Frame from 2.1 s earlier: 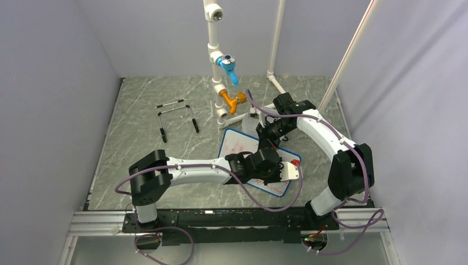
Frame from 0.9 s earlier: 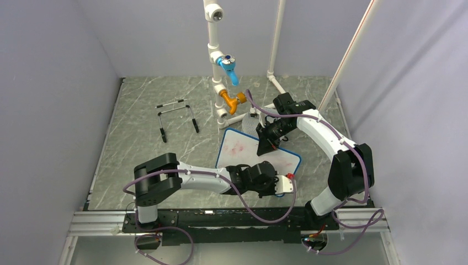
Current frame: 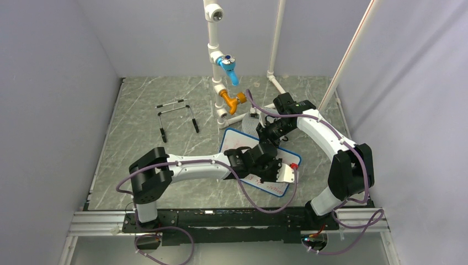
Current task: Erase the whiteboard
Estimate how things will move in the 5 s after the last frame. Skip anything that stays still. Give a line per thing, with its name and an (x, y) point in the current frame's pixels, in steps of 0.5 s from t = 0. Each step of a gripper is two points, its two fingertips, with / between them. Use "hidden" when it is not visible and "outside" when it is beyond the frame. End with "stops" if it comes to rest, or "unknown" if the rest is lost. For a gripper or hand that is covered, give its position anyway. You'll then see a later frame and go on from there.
robot's left gripper: (281, 177)/(281, 177) (280, 189)/(280, 189) (280, 188)/(280, 188) (276, 176)/(276, 176) (277, 174)/(277, 174) (282, 168)/(282, 168) (284, 168)/(284, 168) (280, 178)/(280, 178) (276, 184)/(276, 184) (276, 178)/(276, 178) (280, 170)/(280, 170)

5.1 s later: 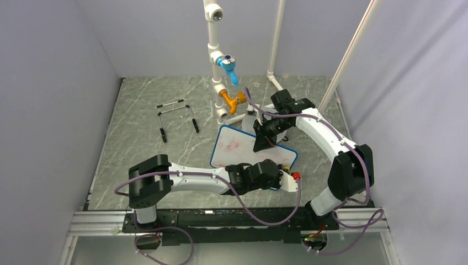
robot's left gripper: (281, 170)/(281, 170) (280, 173)/(280, 173) (278, 181)/(278, 181) (274, 184)/(274, 184) (266, 176)/(266, 176) (263, 174)/(263, 174) (270, 184)/(270, 184) (272, 185)/(272, 185) (264, 182)/(264, 182) (249, 172)/(249, 172) (265, 167)/(265, 167)

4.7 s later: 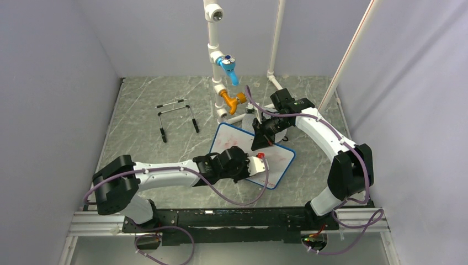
blue-framed whiteboard: (250, 155) (252, 160) (254, 165) (254, 166) (254, 166) (255, 166) (256, 165) (258, 164) stops
yellow and black eraser: hidden hidden hidden (228, 159) (215, 158) (212, 160) (214, 163) (217, 167) (224, 170) stops
robot's left gripper: (250, 170)/(250, 170) (277, 171)/(277, 171) (247, 175)/(247, 175) (227, 163)/(227, 163) (215, 162)/(215, 162) (210, 169)/(210, 169) (217, 175)/(217, 175) (214, 170)/(214, 170) (226, 175)/(226, 175) (220, 171)/(220, 171) (224, 173)/(224, 173)

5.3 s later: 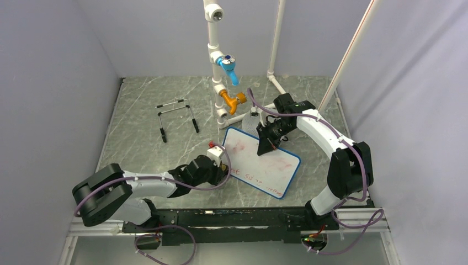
yellow and black eraser: (224, 168) (206, 161) (206, 169) (217, 171) (225, 171) (226, 172) (214, 165) (210, 167) (231, 174) (234, 174) (232, 170)
robot's left gripper: (223, 173)/(223, 173) (207, 166)/(207, 166) (205, 172)/(205, 172) (216, 176)/(216, 176) (225, 176)/(225, 176) (222, 175)/(222, 175) (213, 169)/(213, 169) (209, 172)/(209, 172) (230, 179)/(230, 179) (230, 176)/(230, 176) (232, 175)/(232, 175)

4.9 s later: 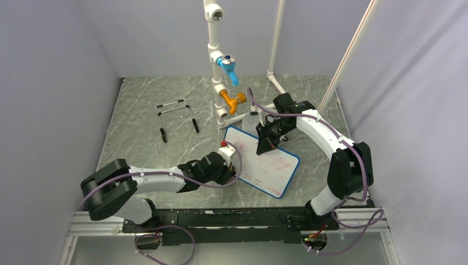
yellow and black eraser: (231, 169) (238, 173) (231, 168) (232, 168) (237, 171) (234, 168) (238, 172) (235, 171) (233, 170) (242, 175) (248, 178)
robot's left gripper: (230, 174)/(230, 174) (235, 177)/(235, 177) (230, 172)/(230, 172) (233, 174)/(233, 174) (233, 172)/(233, 172) (237, 175)/(237, 175) (230, 170)/(230, 170) (239, 177)/(239, 177) (226, 171)/(226, 171) (240, 179)/(240, 179) (249, 180)/(249, 180)

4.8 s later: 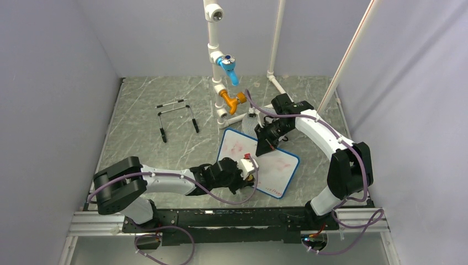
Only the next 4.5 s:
yellow and black eraser: (249, 179) (245, 176) hidden (240, 175) hidden hidden hidden hidden hidden hidden
robot's left gripper: (247, 182)/(247, 182) (241, 177)/(241, 177) (239, 180)/(239, 180) (243, 181)/(243, 181) (236, 178)/(236, 178) (248, 183)/(248, 183) (242, 176)/(242, 176) (252, 185)/(252, 185) (245, 176)/(245, 176) (257, 186)/(257, 186)

